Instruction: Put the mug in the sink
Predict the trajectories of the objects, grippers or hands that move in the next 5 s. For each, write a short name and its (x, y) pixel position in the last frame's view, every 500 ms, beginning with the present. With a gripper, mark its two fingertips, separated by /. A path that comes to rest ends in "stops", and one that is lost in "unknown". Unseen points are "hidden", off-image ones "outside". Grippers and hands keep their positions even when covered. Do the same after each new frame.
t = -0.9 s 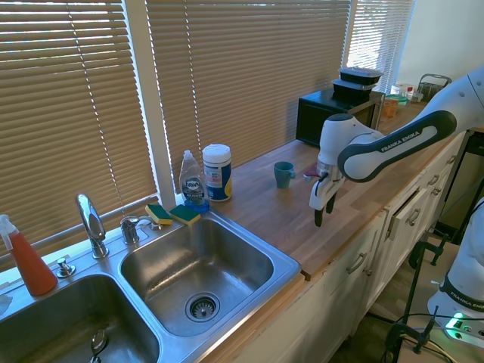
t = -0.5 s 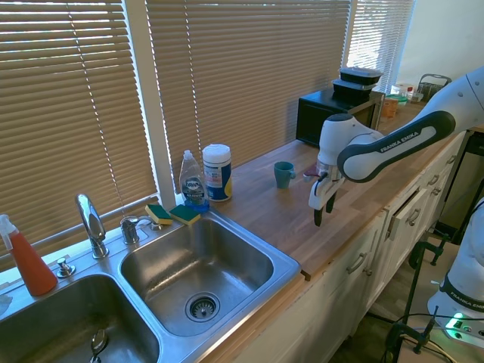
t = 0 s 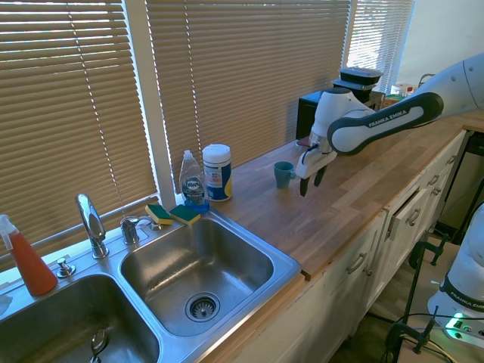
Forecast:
teal mug: (284, 175) (284, 175) (284, 175) (284, 175) (283, 175) (281, 177) (280, 176) (286, 172) (277, 170) (258, 181) (225, 212)
gripper: (316, 185)/(303, 195) (299, 163)/(284, 169) (284, 163)/(269, 168) (280, 176)/(264, 182) (280, 180)/(265, 185) (277, 184)/(270, 187) (274, 183)/(272, 183) (277, 178)/(277, 178) (268, 177)/(267, 177) (252, 185)/(252, 185) (212, 219)/(212, 219)

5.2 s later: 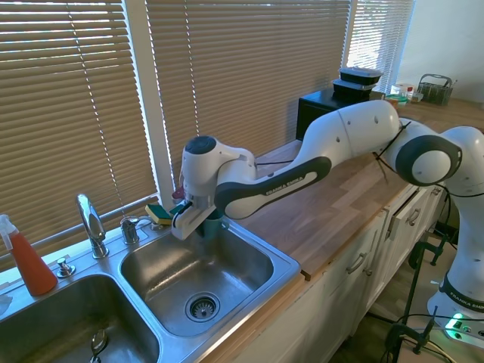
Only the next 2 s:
teal mug: (212, 225) (206, 249) (201, 273) (198, 283) (196, 285)
gripper: (202, 234)/(202, 234) (189, 251)/(189, 251) (190, 279)/(190, 280) (192, 289)/(192, 289) (190, 285)/(188, 288)

